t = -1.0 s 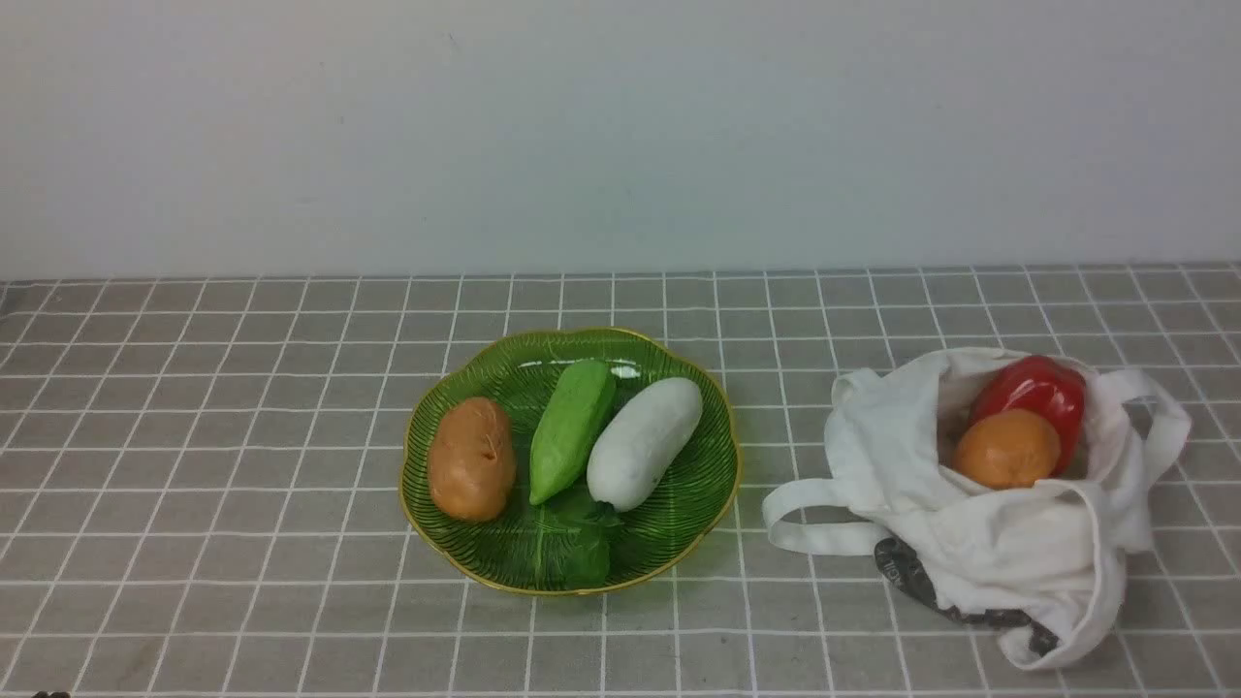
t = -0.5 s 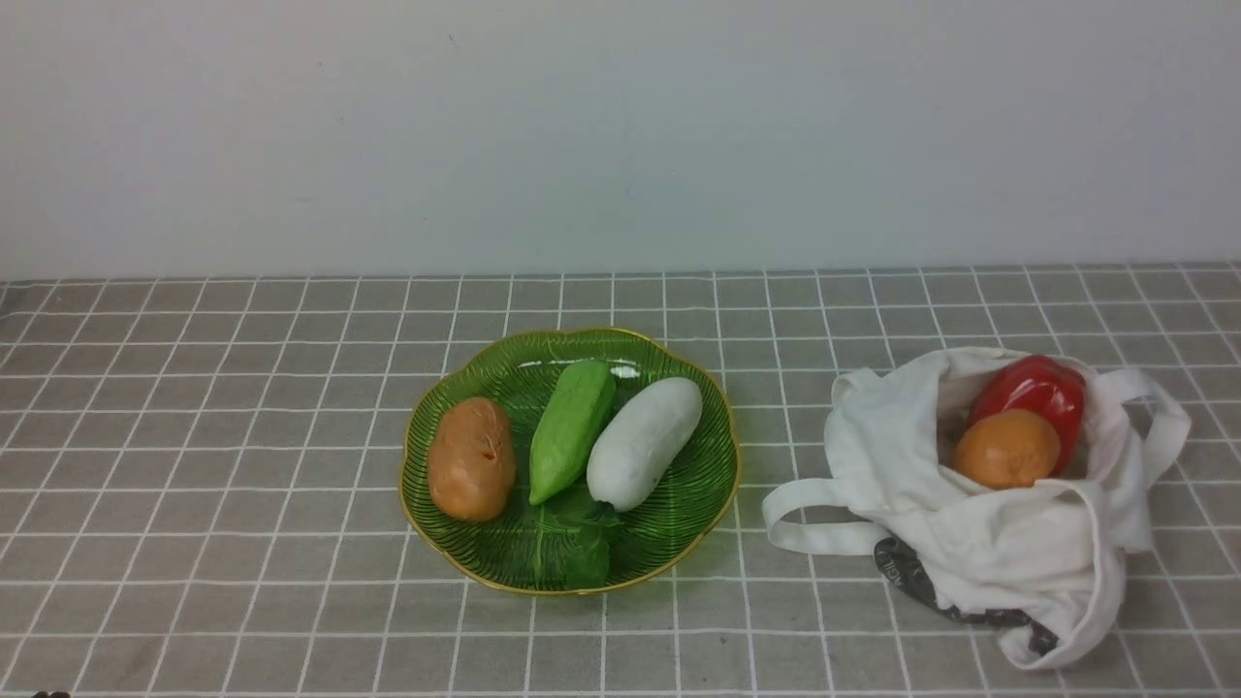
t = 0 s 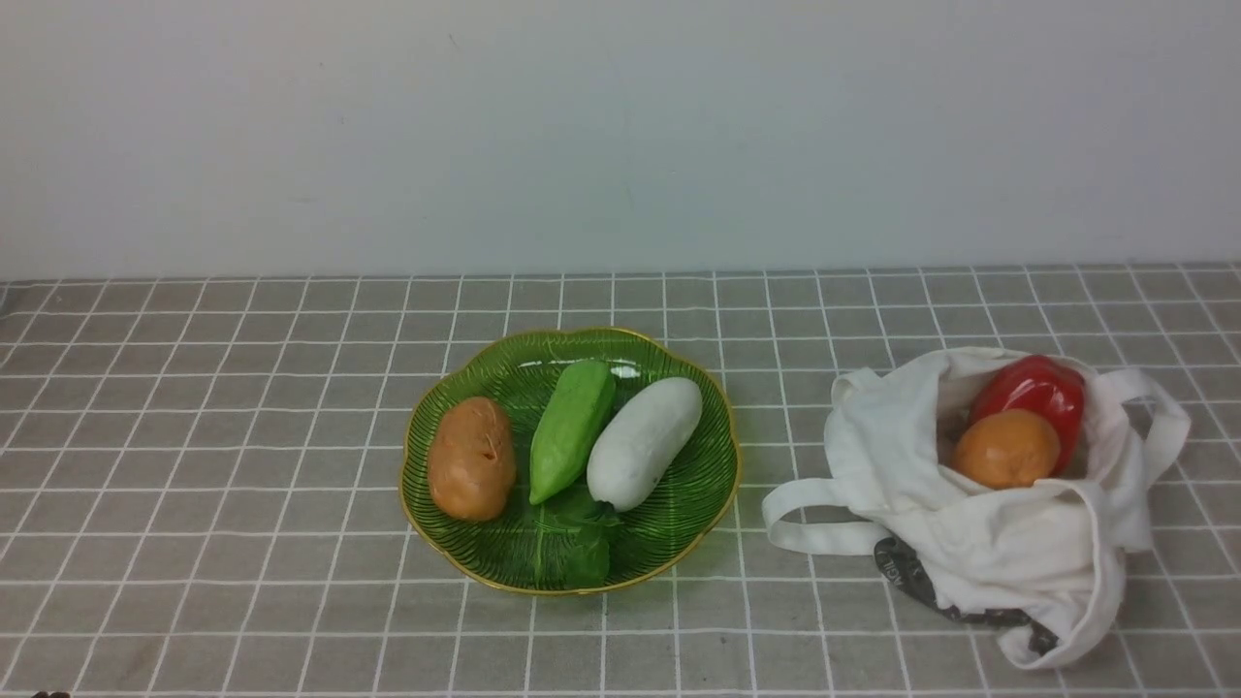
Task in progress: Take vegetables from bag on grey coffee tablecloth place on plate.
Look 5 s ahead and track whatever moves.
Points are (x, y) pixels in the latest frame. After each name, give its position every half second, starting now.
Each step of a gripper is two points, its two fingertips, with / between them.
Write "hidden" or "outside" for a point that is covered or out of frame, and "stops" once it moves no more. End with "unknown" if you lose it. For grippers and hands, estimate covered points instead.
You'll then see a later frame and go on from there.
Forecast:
orange-brown potato: (1008, 452) (1008, 452) (1008, 452) (1008, 452) (1008, 452) (1008, 452) (1011, 453) (1019, 420) (989, 293) (861, 370) (734, 446)
robot's right gripper: outside outside outside outside (1062, 412)/(1063, 412) (1026, 375)/(1068, 372) (975, 439)/(1076, 448) (985, 441)/(1062, 448) (922, 231)/(1001, 242) (621, 420)/(690, 404) (590, 480)/(666, 460)

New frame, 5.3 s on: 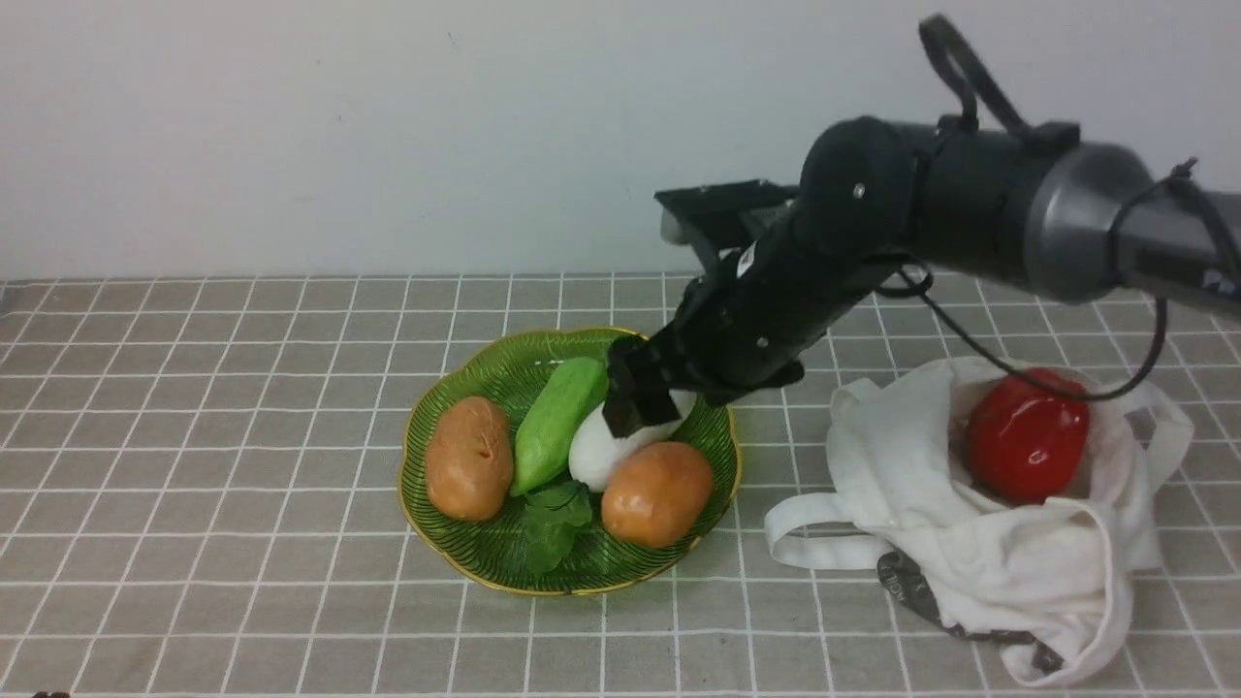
robot's right gripper: (605, 430)/(692, 404) outside outside outside outside outside outside stops

